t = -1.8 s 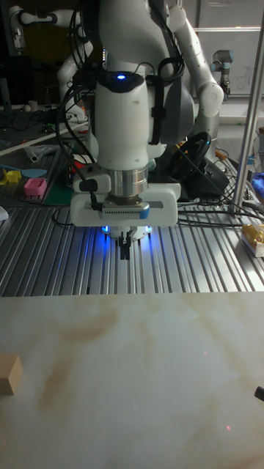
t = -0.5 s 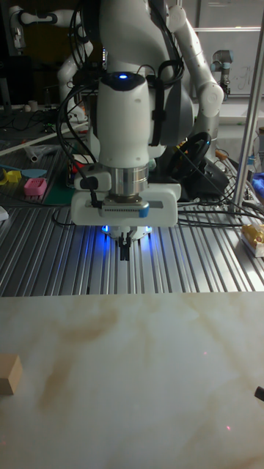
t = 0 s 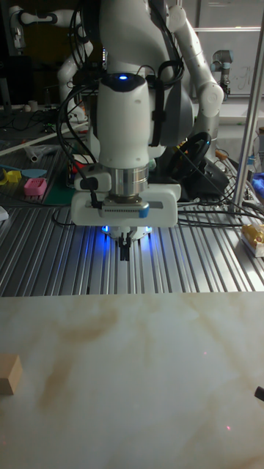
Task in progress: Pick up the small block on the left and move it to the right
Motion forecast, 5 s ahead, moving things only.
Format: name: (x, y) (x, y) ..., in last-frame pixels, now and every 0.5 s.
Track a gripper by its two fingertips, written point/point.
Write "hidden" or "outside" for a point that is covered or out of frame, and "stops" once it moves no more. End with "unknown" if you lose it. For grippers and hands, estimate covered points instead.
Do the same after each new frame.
robot gripper: (123, 260)/(127, 260) (123, 260)/(127, 260) (123, 260)/(128, 260) (123, 262)/(128, 262) (122, 264)/(127, 264) (117, 269)/(122, 269) (111, 275)/(116, 275) (105, 280)/(110, 280) (97, 285)/(102, 285) (90, 290)/(94, 290) (88, 291)/(93, 291)

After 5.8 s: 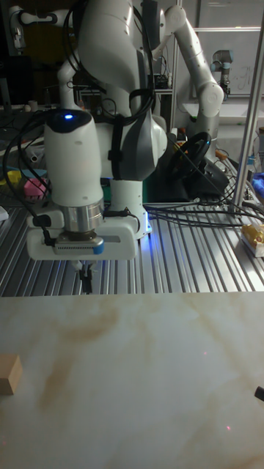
robot gripper: (85, 292)/(90, 292) (86, 292)/(91, 292) (86, 292)/(91, 292) (87, 292)/(92, 292) (86, 292)/(91, 292) (86, 292)/(91, 292) (84, 293)/(89, 293) (76, 295)/(81, 295) (71, 295)/(76, 296) (66, 295)/(71, 296) (60, 296)/(66, 296)

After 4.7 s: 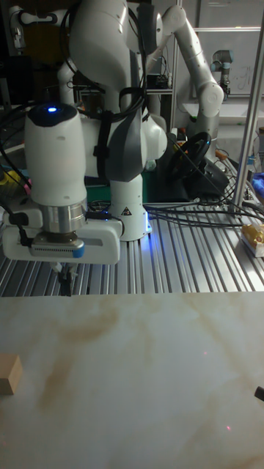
robot gripper: (64, 296)/(68, 296) (58, 296)/(64, 296) (54, 296)/(60, 297) (55, 297)/(60, 298) (55, 298)/(60, 299) (55, 299)/(60, 300) (56, 299)/(61, 300) (57, 299)/(62, 300) (56, 300)/(61, 300) (50, 304)/(55, 304) (41, 310)/(46, 310)

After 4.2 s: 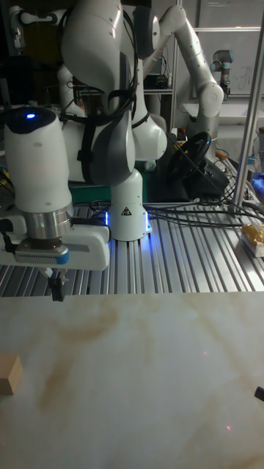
robot gripper: (55, 300)/(61, 301) (46, 306)/(52, 307) (37, 312)/(43, 312) (28, 318)/(34, 318) (20, 323)/(25, 323) (15, 324)/(20, 325) (10, 327)/(15, 327) (5, 330)/(7, 331) (0, 334)/(0, 334) (0, 337)/(0, 338) outside

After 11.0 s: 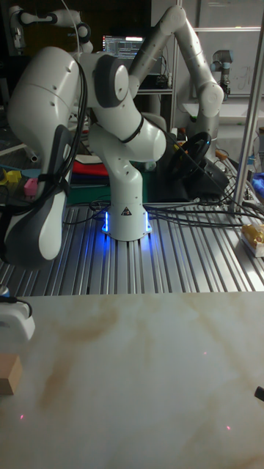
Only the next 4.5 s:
robot gripper: outside outside outside outside outside (0, 368)/(7, 368) (0, 367)/(11, 368) (0, 366)/(15, 367) (0, 367)/(17, 369) (0, 370)/(19, 371)

